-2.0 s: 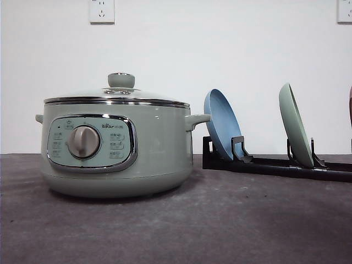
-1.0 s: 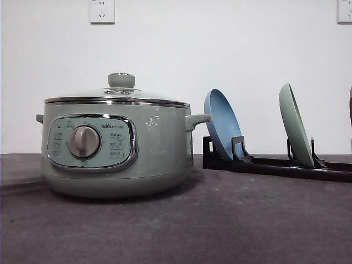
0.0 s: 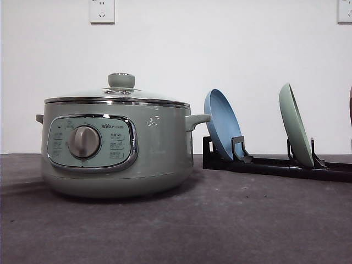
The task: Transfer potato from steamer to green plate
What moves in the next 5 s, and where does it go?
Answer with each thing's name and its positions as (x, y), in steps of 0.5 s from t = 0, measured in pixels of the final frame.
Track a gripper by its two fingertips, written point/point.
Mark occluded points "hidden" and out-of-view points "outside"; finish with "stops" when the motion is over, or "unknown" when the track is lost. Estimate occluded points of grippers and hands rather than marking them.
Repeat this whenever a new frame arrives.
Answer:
green plate: (296, 125) (296, 125) (296, 125) (296, 125) (296, 125) (296, 125) (295, 77) (300, 94) (307, 127) (313, 160) (303, 197)
right gripper: outside outside outside (254, 8)/(289, 38) (264, 78)/(295, 95) (278, 94)/(290, 92) (280, 43)/(291, 41) (283, 67)/(294, 63) (287, 110)/(297, 104) (291, 153)/(301, 146) (266, 187)/(279, 177)

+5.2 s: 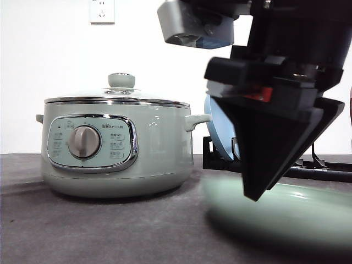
green plate: (297, 212) (290, 222) stops
glass steamer lid: (118, 94) (118, 94) (118, 94) (118, 94) (118, 94) (118, 94) (118, 94) (118, 94) (118, 94) (118, 94) (118, 77)
left gripper: outside outside outside outside outside (88, 48)/(128, 32) (106, 80)/(141, 73) (107, 85)/(140, 80) (110, 84)/(137, 81) (112, 82)/(134, 81) (112, 63)/(134, 62)
right gripper: (253, 200)/(268, 189) (227, 150)/(263, 148) outside outside outside outside outside outside outside outside outside

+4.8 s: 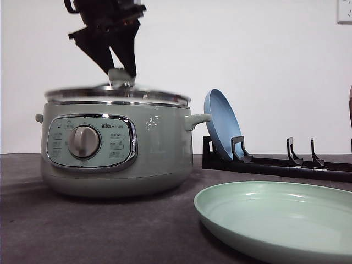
glass steamer lid: (118, 89) (119, 59) (89, 64) (41, 69) (23, 70) (22, 70) (21, 70) stops
left gripper: (112, 76)/(134, 77) (112, 42)/(134, 40) (84, 46)/(106, 47) (34, 52)/(57, 52) (14, 53)/(38, 54) (13, 53)/(37, 54) (11, 54)/(36, 54) stops
right gripper: outside outside outside outside outside (163, 26)/(190, 61) (115, 90)/(147, 101) (106, 123)/(136, 126) (114, 122)/(133, 119) (128, 72)/(148, 70) outside

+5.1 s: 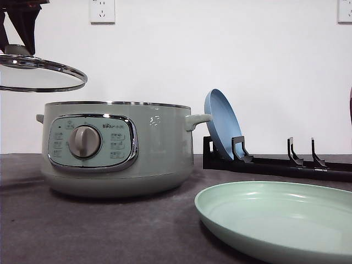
glass steamer lid: (18, 70) (18, 70) (18, 70) (18, 70) (18, 70) (18, 70) (18, 70) (24, 70) (52, 68) (85, 65) (111, 68)
orange-brown potato: hidden (304, 64) (303, 108) (303, 159) (302, 206) stops
left gripper: (8, 54)/(34, 55) (8, 54)/(34, 55) (8, 54)/(34, 55) (8, 54)/(34, 55) (8, 54)/(34, 55) (8, 54)/(34, 55) (8, 54)/(34, 55) (15, 54)/(40, 54) (45, 51)/(68, 52) (78, 46)/(102, 46) (104, 49)/(128, 49)
right gripper: outside (279, 71)/(313, 62) (279, 116)/(313, 105) (278, 167)/(312, 155) (274, 203)/(310, 195) (241, 43)/(297, 83) outside outside outside outside outside

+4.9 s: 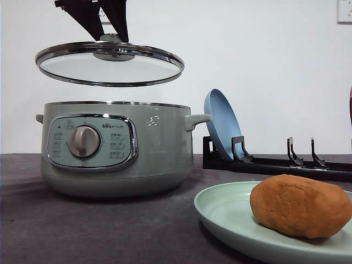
glass steamer lid: (110, 63) (115, 82) (117, 90) (117, 90) (122, 91) (120, 90) (121, 91) (120, 93) stops
left gripper: (102, 43)/(127, 42) (109, 66)/(132, 66) (110, 78)/(133, 77) (110, 78)/(133, 77) (115, 78)/(138, 77) (114, 78)/(137, 78) (114, 79)/(137, 78) (113, 80)/(136, 80) (113, 82)/(135, 82) (109, 83)/(141, 79) outside

